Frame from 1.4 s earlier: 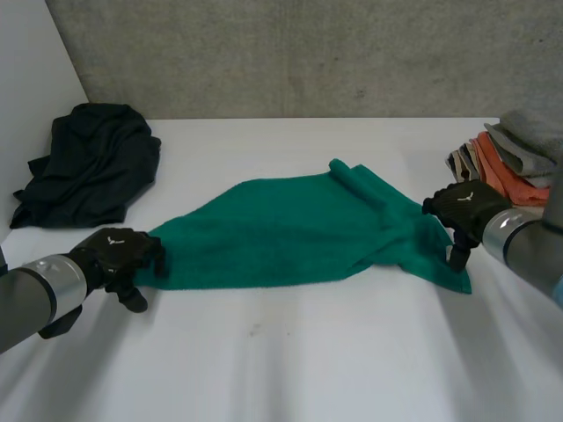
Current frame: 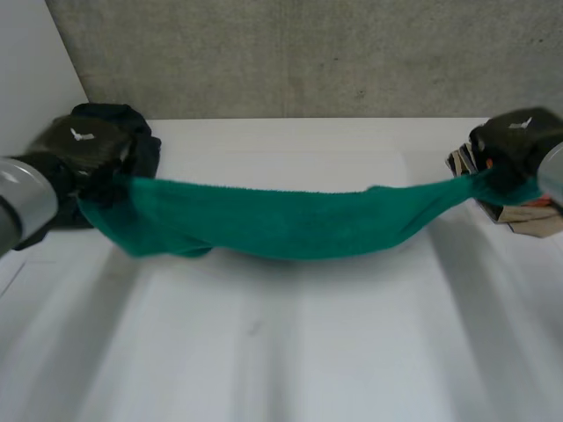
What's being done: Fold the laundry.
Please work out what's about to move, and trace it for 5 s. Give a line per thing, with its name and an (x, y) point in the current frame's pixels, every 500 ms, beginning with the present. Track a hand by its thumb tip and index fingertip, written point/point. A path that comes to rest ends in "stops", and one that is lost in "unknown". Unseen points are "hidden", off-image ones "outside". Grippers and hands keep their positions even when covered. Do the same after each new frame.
green towel: (286, 218) (281, 237) (277, 255) (274, 255) (278, 243) (295, 233) (271, 69) (292, 171) (302, 210) (301, 209) (303, 152)
left robot hand: (110, 199)/(125, 188) (125, 235)/(146, 210) (141, 272)/(166, 232) (151, 263)/(169, 234) (134, 213)/(147, 196) (121, 159)/(133, 149) (84, 37)/(95, 31) (109, 156)/(119, 147) (113, 192)/(124, 182) (107, 196)/(118, 185) outside
right robot hand: (494, 185)/(480, 170) (468, 214)/(453, 195) (442, 244)/(427, 221) (439, 250)/(423, 228) (463, 225)/(445, 206) (486, 176)/(467, 162) (498, 49)/(486, 34) (448, 209)/(434, 185) (449, 281)/(433, 250) (463, 275)/(448, 253) outside

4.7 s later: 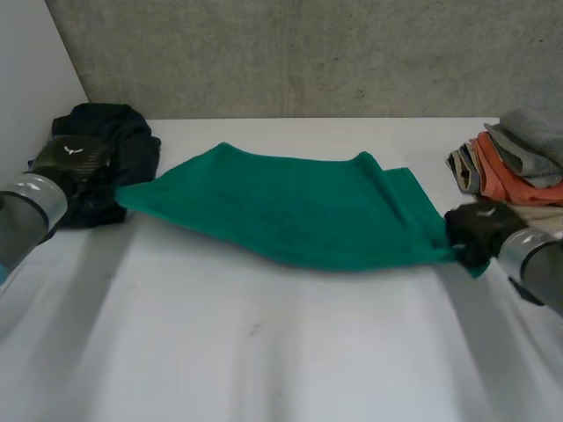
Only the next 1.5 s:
green towel: (299, 207) (306, 114) (307, 63) (283, 178)
left robot hand: (104, 199)/(115, 188) outside outside (109, 184)/(121, 174)
right robot hand: (467, 263)/(454, 249) outside outside (451, 203)/(439, 188)

